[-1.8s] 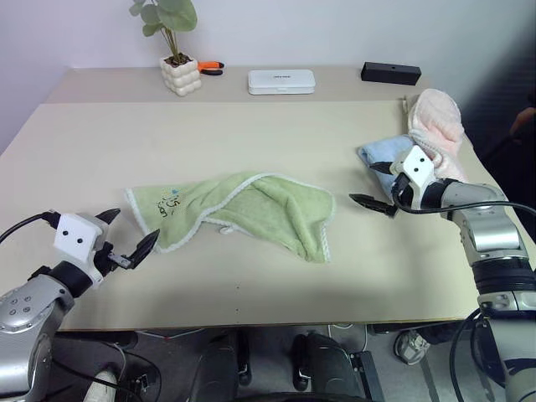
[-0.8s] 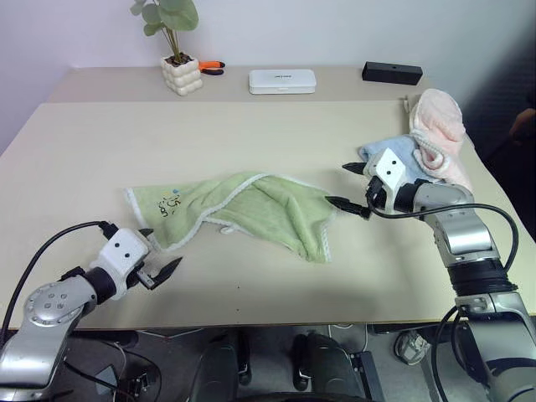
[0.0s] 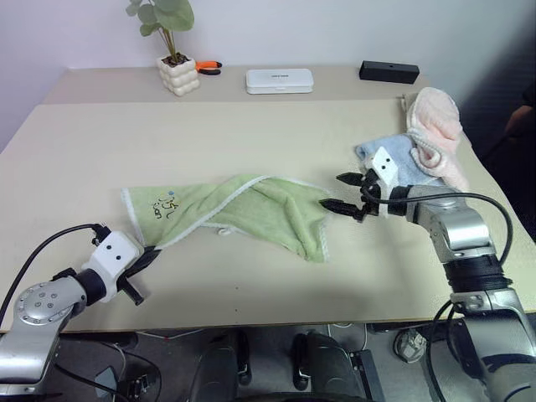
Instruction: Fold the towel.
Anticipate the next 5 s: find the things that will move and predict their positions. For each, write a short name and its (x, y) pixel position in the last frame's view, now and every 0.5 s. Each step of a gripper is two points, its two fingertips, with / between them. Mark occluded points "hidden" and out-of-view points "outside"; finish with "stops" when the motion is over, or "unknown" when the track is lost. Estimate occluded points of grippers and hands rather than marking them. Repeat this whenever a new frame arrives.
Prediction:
green towel: (240, 212) (239, 211) (250, 203) (230, 204) (214, 209) (217, 205) (218, 203) (218, 203) (218, 203) (218, 203) (227, 201)
left gripper: (157, 245)/(162, 249) (153, 246)/(159, 250) (140, 215)/(144, 219) (107, 229)/(111, 233) (84, 254)/(89, 258) (93, 219)/(98, 223) (97, 201)/(107, 206) (77, 197)/(96, 201) (143, 206)/(162, 217) (211, 225)/(226, 242) (222, 235)/(237, 253)
right gripper: (336, 177)/(318, 201) (327, 188)/(320, 197) (330, 168)/(327, 171) (337, 176)/(334, 182) (346, 196)/(343, 203) (329, 175)/(327, 181) (321, 165)/(318, 173) (339, 155)/(325, 176) (344, 187)/(322, 203) (317, 200)/(308, 206) (319, 192)/(319, 196)

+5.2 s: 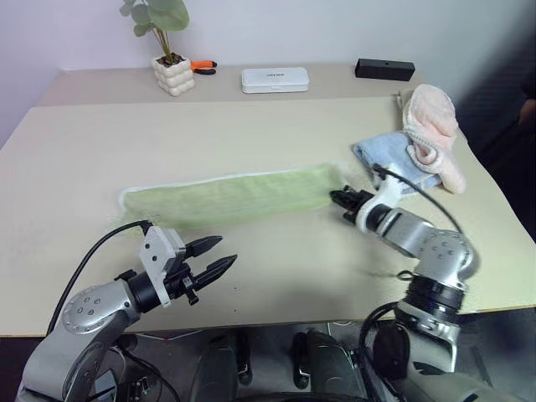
green towel: (233, 199) (250, 201) (241, 203) (240, 203) (240, 203) (240, 203) (240, 204) (208, 205) (205, 205) (213, 208) (214, 209)
left gripper: (223, 237)/(238, 255) (225, 235)/(240, 253) (226, 240)/(241, 258) (225, 240)/(240, 256) (209, 240)/(226, 254) (188, 232)/(192, 229) (161, 211)/(166, 212) (129, 186)/(134, 187) (181, 189)/(185, 190) (211, 203)/(216, 205) (186, 194)/(190, 197)
right gripper: (330, 193)/(331, 197) (315, 186)/(312, 188) (271, 209)/(269, 212) (281, 183)/(274, 200) (267, 206)/(265, 209) (254, 168)/(246, 212) (247, 177)/(241, 223) (250, 180)/(244, 225) (254, 181)/(247, 226) (254, 182)/(249, 216) (251, 184)/(248, 200)

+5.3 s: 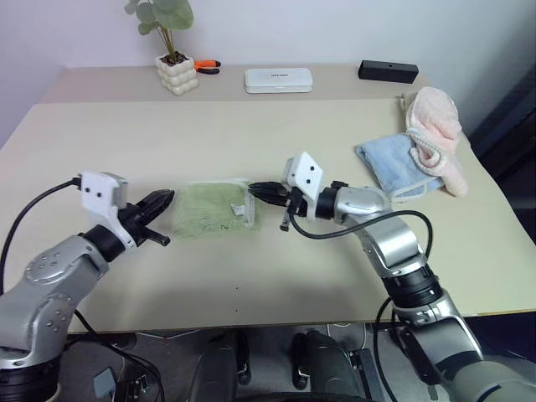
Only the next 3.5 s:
green towel: (215, 209) (216, 209) (217, 209) (222, 209) (166, 184) (52, 200) (19, 226) (20, 225)
left gripper: (171, 189)/(175, 192) (183, 201)/(188, 203) (190, 208)/(195, 209) (198, 214)/(203, 214) (141, 190)/(145, 190) (39, 209)/(44, 209) (5, 212)/(9, 209) (35, 188)/(88, 187)
right gripper: (249, 185)/(248, 191) (242, 190)/(240, 208) (247, 190)/(243, 226) (248, 190)/(243, 237) (246, 190)/(240, 238) (246, 193)/(241, 241) (266, 182)/(258, 226) (298, 163)/(283, 201)

